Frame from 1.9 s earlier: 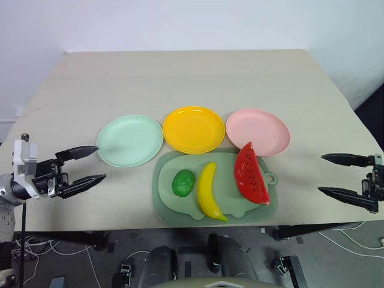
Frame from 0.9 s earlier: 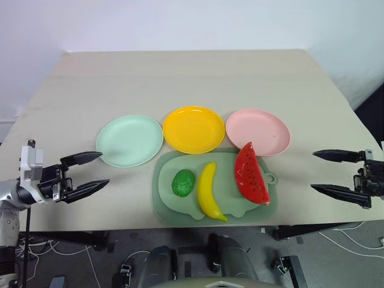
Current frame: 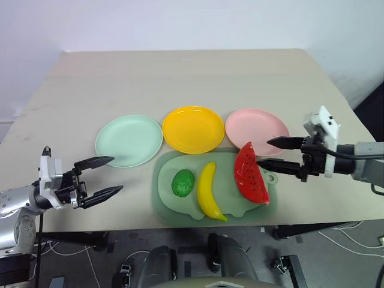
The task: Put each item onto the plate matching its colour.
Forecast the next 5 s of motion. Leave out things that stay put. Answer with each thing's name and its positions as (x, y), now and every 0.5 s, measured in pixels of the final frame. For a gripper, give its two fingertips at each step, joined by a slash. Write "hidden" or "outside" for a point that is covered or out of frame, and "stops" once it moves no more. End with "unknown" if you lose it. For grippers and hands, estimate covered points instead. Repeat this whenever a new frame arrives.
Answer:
red watermelon slice: (251, 175) (251, 175) (250, 179) (251, 182) (252, 145) (270, 128) (269, 121) stops
yellow banana: (208, 193) (208, 193) (208, 193) (208, 193) (208, 193) (208, 193) (208, 193) (208, 193) (208, 193) (208, 193) (204, 202)
left gripper: (115, 158)/(124, 186) (118, 164)/(128, 193) (118, 167)/(128, 196) (116, 167)/(127, 195) (115, 165)/(127, 194) (116, 164)/(128, 192) (116, 163)/(128, 192) (117, 162)/(129, 190) (118, 161)/(129, 190) (119, 163)/(129, 192) (118, 165)/(130, 193)
right gripper: (266, 142)/(255, 162) (253, 151)/(238, 166) (245, 161)/(231, 176) (246, 164)/(233, 179) (250, 133)/(235, 144) (267, 115)/(255, 128) (279, 99)/(262, 113) (255, 113)/(249, 135) (217, 154)/(226, 182) (199, 172)/(216, 199) (196, 186)/(210, 204)

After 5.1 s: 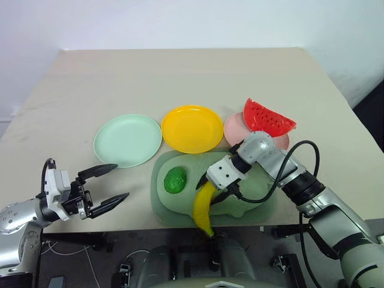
yellow banana: (203, 205) (202, 198) (171, 120) (188, 125) (191, 126) (191, 126) (191, 126) (191, 126) (191, 126) (192, 126) (196, 127)
left gripper: (118, 165)/(130, 193) (119, 163)/(130, 191) (119, 161)/(131, 190) (119, 163)/(131, 191) (119, 163)/(131, 191) (121, 162)/(133, 191) (125, 161)/(135, 190) (130, 160)/(139, 191) (157, 162)/(167, 193) (178, 166)/(191, 191) (182, 166)/(191, 183)
right gripper: (196, 190)/(209, 205) (197, 186)/(208, 199) (179, 112)/(173, 128) (192, 118)/(187, 131) (208, 101)/(202, 124) (240, 122)/(236, 148) (270, 140)/(267, 169) (291, 155)/(288, 185) (291, 160)/(287, 188) (289, 161)/(285, 189) (290, 157)/(283, 185)

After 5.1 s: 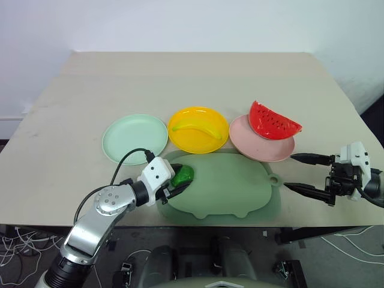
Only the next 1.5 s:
green lime: (182, 177) (169, 164) (152, 149) (139, 137)
left gripper: (182, 166)/(191, 182) (165, 152)/(178, 167) (143, 136)/(160, 150) (119, 114)/(142, 125)
right gripper: (290, 156)/(283, 184) (286, 153)/(279, 181) (281, 150)/(275, 178) (277, 147)/(271, 175)

